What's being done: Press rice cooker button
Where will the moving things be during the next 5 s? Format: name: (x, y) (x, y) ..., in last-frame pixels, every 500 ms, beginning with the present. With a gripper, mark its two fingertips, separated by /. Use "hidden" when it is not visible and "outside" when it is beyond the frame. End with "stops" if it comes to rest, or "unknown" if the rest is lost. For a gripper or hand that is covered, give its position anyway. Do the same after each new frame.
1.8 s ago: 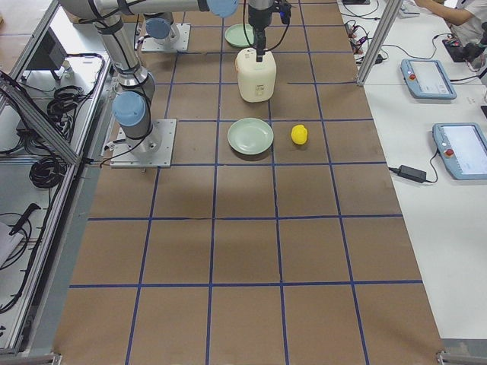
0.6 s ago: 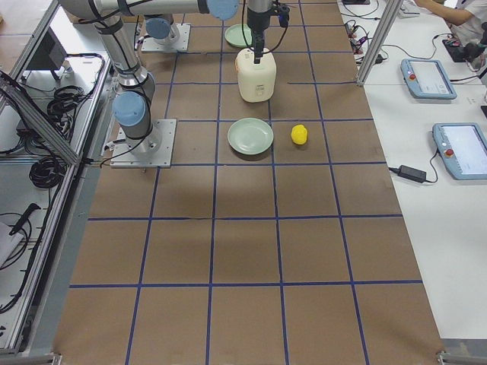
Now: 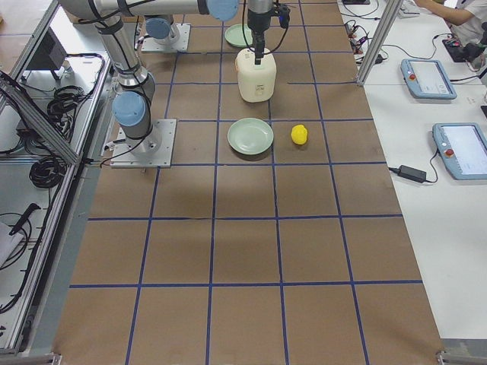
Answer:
robot's right gripper: (255, 49)/(258, 64) (256, 51)/(258, 64) (256, 55)/(257, 61) (260, 57)/(260, 57) (265, 57)/(265, 57) (263, 63)/(263, 63) (263, 65)/(263, 65) (262, 66)/(263, 66) stops

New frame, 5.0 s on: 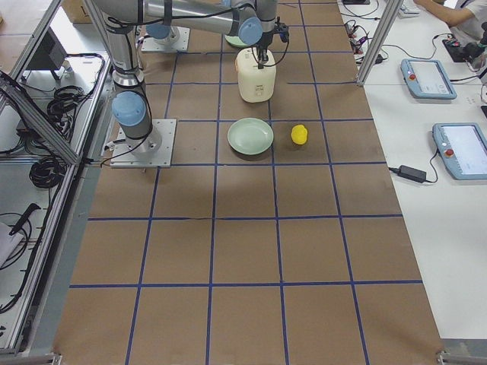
white rice cooker lid: (256, 62) (256, 62) (256, 57) (253, 34) stops
robot's right gripper: (260, 68)/(260, 69) (260, 69)/(260, 69) (266, 57)/(266, 57) (271, 34)/(273, 41) (266, 30)/(269, 45) (268, 39)/(270, 54) stops

